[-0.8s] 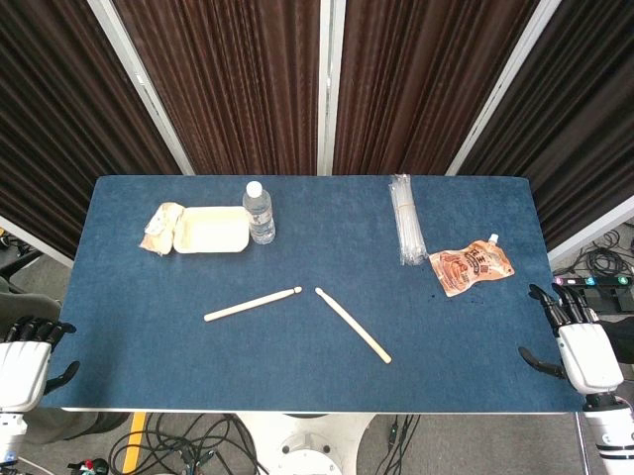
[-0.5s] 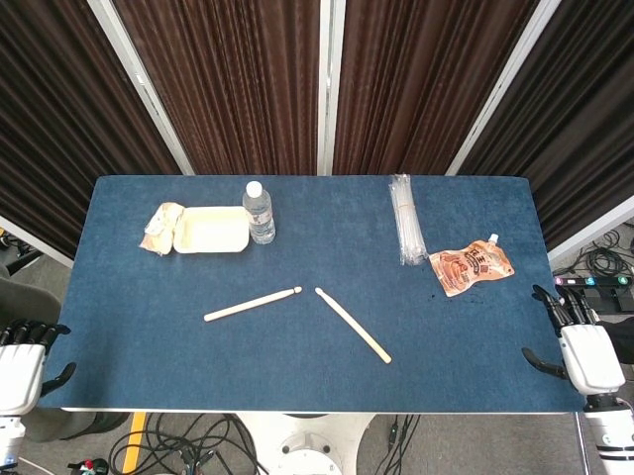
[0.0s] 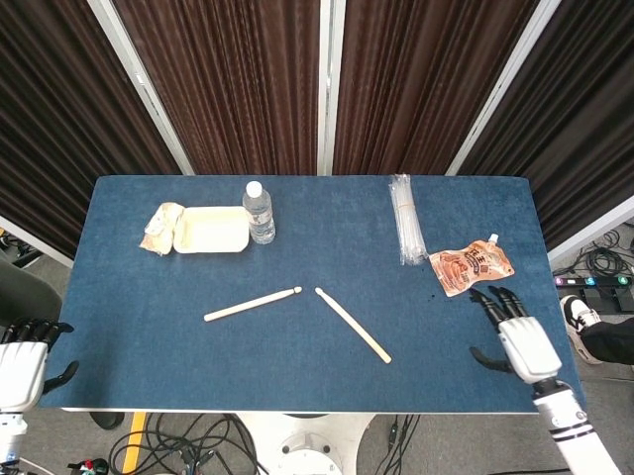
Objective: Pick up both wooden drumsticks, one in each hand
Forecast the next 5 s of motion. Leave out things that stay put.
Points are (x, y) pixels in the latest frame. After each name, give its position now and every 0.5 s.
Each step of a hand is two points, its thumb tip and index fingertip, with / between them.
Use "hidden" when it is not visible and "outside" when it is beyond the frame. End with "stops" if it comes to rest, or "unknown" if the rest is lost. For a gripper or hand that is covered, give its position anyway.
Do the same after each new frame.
wooden drumstick: (354, 326) (354, 326) (358, 316) (362, 307) (363, 301) (362, 300) (362, 299) (364, 293) stops
right robot hand: (471, 348)/(471, 297) (380, 354)/(367, 303) (388, 337)/(375, 291) (395, 323)/(382, 283) (395, 319)/(385, 291) (388, 316)/(381, 295) (390, 313)/(384, 293) (393, 308)/(388, 288) (391, 301)/(386, 284) stops

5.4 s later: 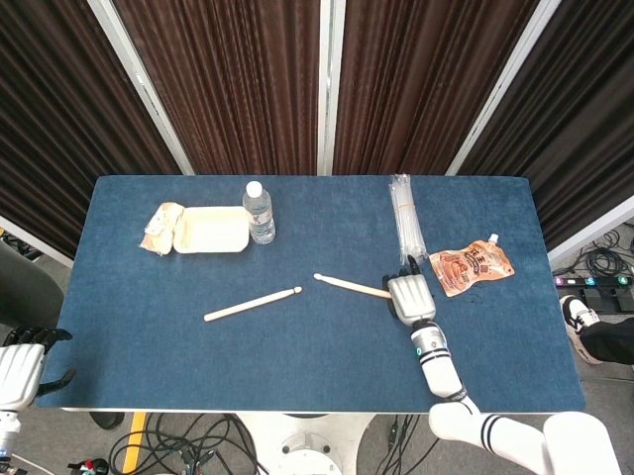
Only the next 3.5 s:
wooden drumstick: (362, 289) (361, 290) (377, 273) (396, 264) (405, 265) (403, 267) (404, 269) (398, 285)
wooden drumstick: (253, 304) (253, 304) (253, 304) (253, 304) (253, 304) (253, 302) (254, 299) (257, 291)
left robot hand: (75, 370)/(72, 337) (85, 352)/(84, 318) (140, 328)/(143, 298) (192, 319)/(197, 294) (218, 318)/(226, 295) (219, 318)/(228, 297) (220, 318)/(229, 300) (221, 321)/(230, 303)
right robot hand: (388, 301)/(383, 284) (390, 301)/(384, 284) (410, 287)/(405, 273) (430, 281)/(425, 266) (437, 281)/(432, 267) (435, 283)/(431, 269) (435, 286)/(431, 270) (428, 302)/(424, 287)

